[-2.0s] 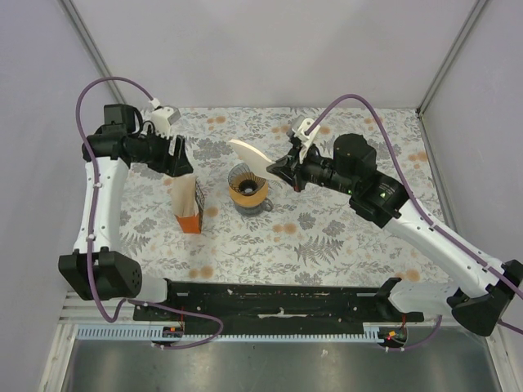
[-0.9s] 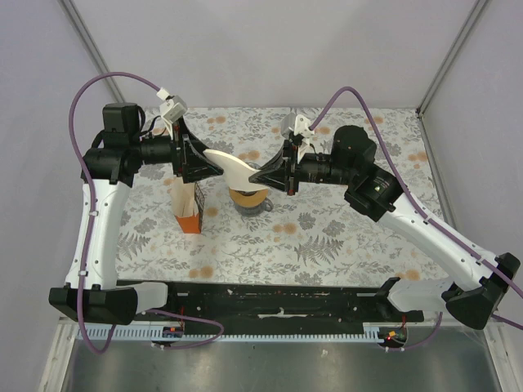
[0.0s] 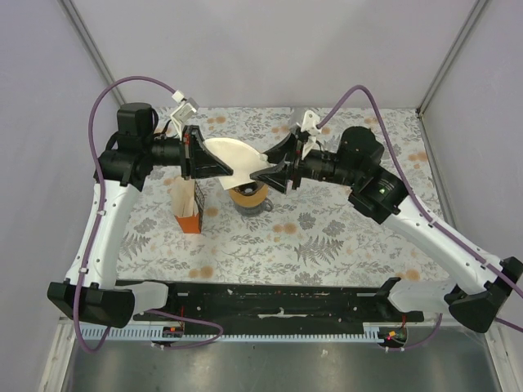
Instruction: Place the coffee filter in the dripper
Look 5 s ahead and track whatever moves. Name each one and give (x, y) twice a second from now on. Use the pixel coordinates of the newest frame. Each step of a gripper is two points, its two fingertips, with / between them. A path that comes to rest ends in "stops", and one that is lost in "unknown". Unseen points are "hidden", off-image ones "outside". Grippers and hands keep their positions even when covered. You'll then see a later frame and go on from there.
white paper coffee filter: (234, 161) (235, 160) (235, 161) (235, 162) (234, 162) (234, 162) (233, 162) (232, 161) (227, 163) (195, 163) (185, 178)
robot's left gripper: (232, 171)/(232, 171) (232, 170)/(232, 170) (231, 172)/(231, 172) (231, 172)/(231, 172) (232, 172)/(232, 172) (231, 171)/(231, 171) (232, 171)/(232, 171) (231, 170)/(231, 170) (226, 171)/(226, 171) (189, 168)/(189, 168) (174, 186)/(174, 186)
robot's right gripper: (251, 174)/(257, 157) (266, 186)/(274, 159) (256, 172)/(260, 159) (258, 159)/(259, 155) (259, 157)/(260, 155) (255, 165)/(255, 164) (245, 177)/(247, 163) (240, 172)/(240, 172) (239, 165)/(239, 165) (195, 167)/(195, 167) (179, 176)/(179, 176)

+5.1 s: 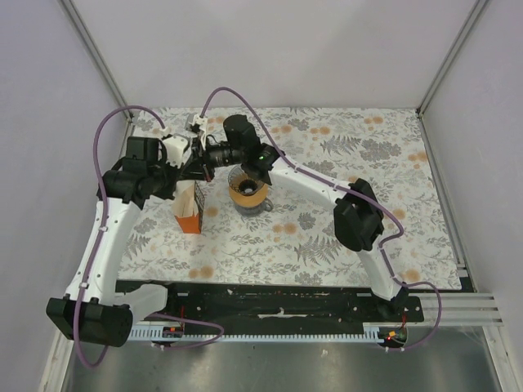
white paper coffee filter: (184, 181) (184, 189) (184, 190) (185, 189) (189, 177) (194, 167) (209, 159) (235, 177) (240, 180) (243, 174) (242, 174)
robot's left gripper: (173, 188)/(173, 188) (173, 194)/(173, 194) (175, 195)/(178, 196) (173, 196)/(183, 200) (174, 197)/(189, 204) (174, 193)/(191, 201) (187, 174)/(201, 187) (191, 165)/(204, 178) (209, 164)/(223, 173) (231, 175)/(237, 180) (233, 171)/(236, 174)
robot's right gripper: (178, 177)/(178, 177) (178, 182)/(178, 182) (180, 183)/(180, 183) (182, 182)/(182, 182) (188, 174)/(188, 174) (192, 168)/(192, 168) (218, 152)/(218, 152) (256, 180)/(256, 180) (257, 183)/(257, 183) (251, 175)/(251, 175) (252, 176)/(252, 176)

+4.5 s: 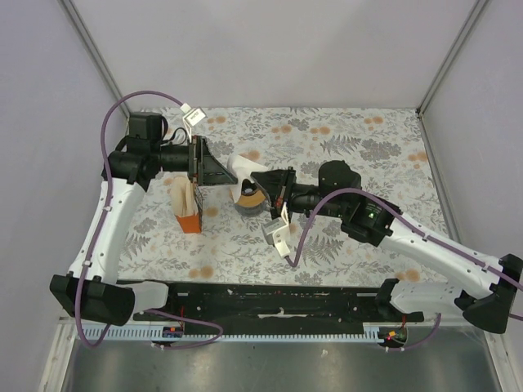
white paper coffee filter: (244, 174) (242, 174) (238, 172) (232, 169) (228, 168) (226, 169) (224, 172) (225, 173) (227, 172) (228, 173) (235, 173)
robot's left gripper: (231, 176)/(237, 180) (233, 171)/(236, 173) (239, 174)/(239, 174) (235, 167)/(235, 167) (232, 165)/(232, 165) (231, 167)/(231, 167) (231, 170)/(231, 170) (232, 171)/(232, 171) (232, 171)/(232, 171) (231, 171)/(231, 171) (223, 166)/(232, 175)
robot's right gripper: (250, 176)/(250, 176) (253, 176)/(253, 176) (251, 177)/(251, 177) (271, 174)/(282, 144) (247, 200)/(251, 175) (240, 177)/(240, 173) (243, 172)/(243, 172) (247, 172)/(247, 172) (247, 183)/(249, 168) (238, 170)/(238, 170) (245, 171)/(245, 171)

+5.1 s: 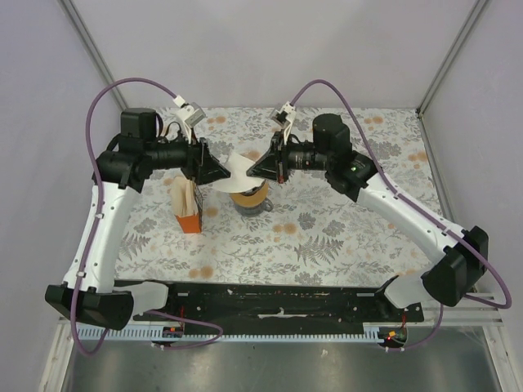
white paper coffee filter: (237, 175) (243, 190) (249, 205) (248, 200) (247, 209) (247, 208) (246, 207) (246, 204) (248, 201) (251, 200) (253, 200)
robot's left gripper: (220, 162)/(230, 173) (239, 171)/(247, 191) (255, 196)/(255, 196) (250, 193)/(250, 193) (248, 202)/(248, 202) (248, 203)/(248, 203) (248, 202)/(248, 202) (248, 195)/(248, 195) (247, 195)/(247, 195) (251, 194)/(251, 194) (260, 189)/(260, 189)
robot's right gripper: (248, 172)/(248, 172) (258, 194)/(258, 194) (258, 196)/(259, 194) (289, 214)/(292, 199) (277, 218)/(277, 203) (273, 221)/(272, 211) (269, 214)/(269, 214) (267, 214)/(267, 214) (268, 217)/(268, 206) (289, 214)/(296, 185) (273, 219)/(272, 196)

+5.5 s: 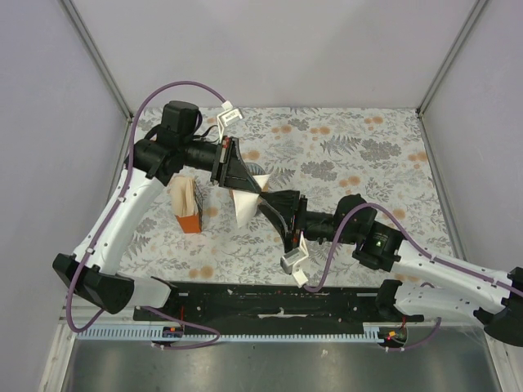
white paper coffee filter: (248, 198) (258, 195) (259, 194) (258, 182) (255, 181) (253, 190) stops
robot's left gripper: (261, 190)/(261, 190) (261, 185)/(261, 185) (261, 186)/(261, 186) (249, 160)/(255, 166) (228, 156)/(238, 178) (240, 178)/(245, 201) (248, 193)/(248, 193) (248, 196)/(248, 196) stops
robot's right gripper: (259, 208)/(258, 196) (262, 214)/(266, 199) (257, 203)/(258, 201) (266, 179)/(266, 179) (262, 182)/(262, 182) (256, 191)/(256, 191) (265, 187)/(266, 176) (285, 192)/(286, 181) (281, 191)/(281, 184) (280, 191)/(280, 184) (280, 195)/(280, 185)

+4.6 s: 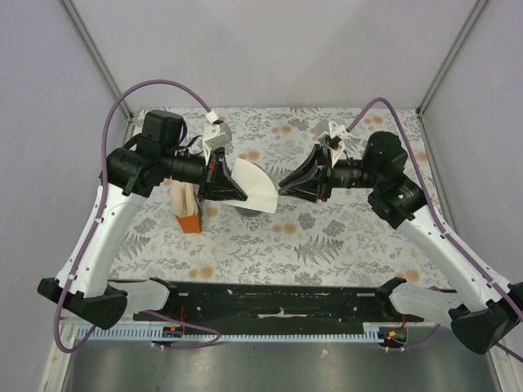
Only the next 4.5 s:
robot's right gripper: (279, 191)/(279, 184) (282, 197)/(281, 187) (278, 194)/(278, 189) (277, 191)/(277, 187) (278, 191)/(278, 188) (277, 190)/(277, 187) (276, 192)/(276, 188) (272, 200)/(270, 193) (268, 201)/(266, 193) (263, 199)/(263, 195)

